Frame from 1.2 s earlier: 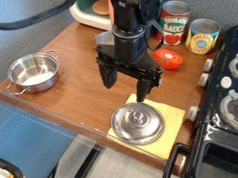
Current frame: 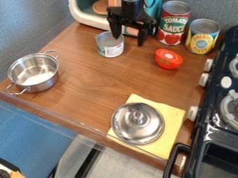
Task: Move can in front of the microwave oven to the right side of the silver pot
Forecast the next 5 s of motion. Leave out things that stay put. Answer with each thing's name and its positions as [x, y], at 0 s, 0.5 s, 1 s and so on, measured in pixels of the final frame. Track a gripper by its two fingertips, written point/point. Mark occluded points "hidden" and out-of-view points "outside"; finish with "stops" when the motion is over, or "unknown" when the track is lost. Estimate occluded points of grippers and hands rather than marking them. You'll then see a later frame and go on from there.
tuna fish can: [110, 44] [110, 44] [110, 44] [109, 44] [109, 44] [106, 47] [95, 59] [94, 64] [88, 61] [78, 58] [78, 58]
black robot gripper: [116, 39]/[140, 46] [108, 32]/[131, 38] [105, 29]/[126, 35] [107, 31]/[128, 36] [105, 35]/[126, 40] [101, 48]/[123, 54] [104, 72]/[128, 79] [101, 74]/[126, 80] [93, 59]/[118, 64] [83, 48]/[108, 52] [73, 39]/[98, 41]

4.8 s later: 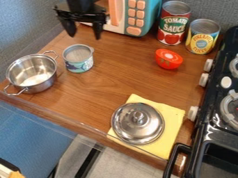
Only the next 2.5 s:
tuna fish can: [78, 58] [78, 58] [78, 58] [78, 66] [74, 81] [74, 81]
black robot gripper: [72, 37]/[98, 39] [75, 42]/[99, 44] [77, 46]/[101, 48] [85, 59]/[109, 61] [96, 82]/[122, 84] [100, 85]/[127, 88]

